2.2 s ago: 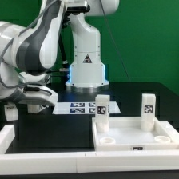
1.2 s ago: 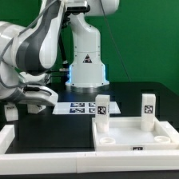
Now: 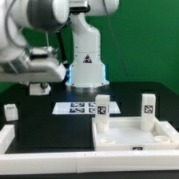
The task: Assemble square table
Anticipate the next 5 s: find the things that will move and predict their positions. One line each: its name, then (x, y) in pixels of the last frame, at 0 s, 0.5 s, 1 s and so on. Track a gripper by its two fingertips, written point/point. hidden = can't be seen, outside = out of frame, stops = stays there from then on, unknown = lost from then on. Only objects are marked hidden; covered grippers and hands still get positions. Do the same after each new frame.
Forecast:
white table leg: (39, 88) (58, 65) (73, 64) (104, 56) (114, 64) (146, 78) (152, 83) (161, 94) (162, 107) (164, 111) (165, 115)
gripper: (34, 85)/(44, 85) (50, 61)/(62, 60) (67, 57)/(80, 57) (97, 49)/(111, 47) (110, 59)/(125, 58) (142, 68)/(157, 68) (150, 79)/(166, 78) (156, 85)/(171, 84) (153, 98)/(168, 98) (156, 101)/(171, 101) (160, 105)/(174, 105)

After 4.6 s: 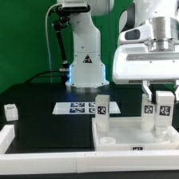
white table leg: (164, 112) (165, 115) (165, 118) (164, 121) (164, 123) (164, 123) (164, 123) (164, 123) (165, 123) (166, 124) (167, 124)
gripper: (157, 102)/(172, 102) (160, 106)/(174, 105) (158, 108)/(173, 109) (156, 109)/(175, 109) (149, 109)/outside (148, 109)/outside (144, 107)/(177, 108) (149, 105)/outside (155, 113)/outside (162, 113)/(177, 115) (161, 114)/(174, 117)

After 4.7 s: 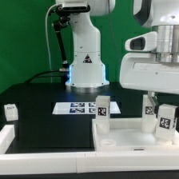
white table leg: (166, 124) (167, 125) (167, 126) (166, 126) (166, 126) (166, 126) (166, 127) stops
gripper: (161, 113)/(177, 116) (162, 114)/(171, 117) (166, 115)/(171, 118) (157, 115)/outside (150, 119)/outside (156, 119)/(177, 121) (158, 119)/(169, 122) (158, 119)/(160, 122) (157, 116)/(177, 121) (152, 117)/outside (155, 119)/outside

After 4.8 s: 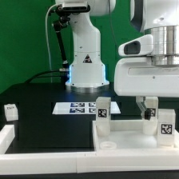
gripper: (151, 119)/outside (159, 119)/(174, 121) (160, 118)/(166, 122) (162, 118)/(163, 123) (159, 116)/outside (152, 119)/outside (159, 120)/(174, 122) (158, 120)/(166, 124) (164, 119)/(162, 123) (165, 119)/(161, 123) (163, 114)/(176, 123)

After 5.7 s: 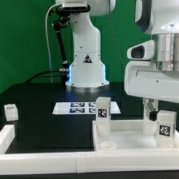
white table leg: (166, 129) (166, 129) (165, 129) (163, 129) (159, 129) stops
white square tabletop: (134, 139) (134, 139) (133, 138) (132, 137) (130, 137) stops
gripper: (157, 120)/outside (165, 122)/(177, 125) (170, 122)/(175, 126) (169, 124)/(167, 128) (168, 116)/(165, 123) (144, 84)/(140, 87) (146, 86)/(142, 89) (115, 81)/(117, 82) (88, 88)/(103, 87) (62, 92)/(85, 91) (28, 96)/(56, 95)

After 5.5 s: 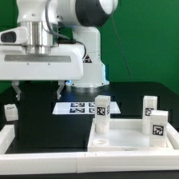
white table leg: (11, 112) (11, 112) (11, 112) (11, 112) (11, 112) (11, 112) (11, 112) (12, 112) (14, 110) (18, 103) (25, 88)
gripper: (23, 100)/(52, 100) (13, 106)/(39, 104) (13, 111)/(39, 108) (6, 113)/(30, 109) (7, 113)/(31, 109) outside/(21, 104) (1, 111)/(25, 108) (2, 111)/(20, 109) (6, 111)/(17, 109) (15, 97)/(26, 95) (13, 88)/(25, 86)

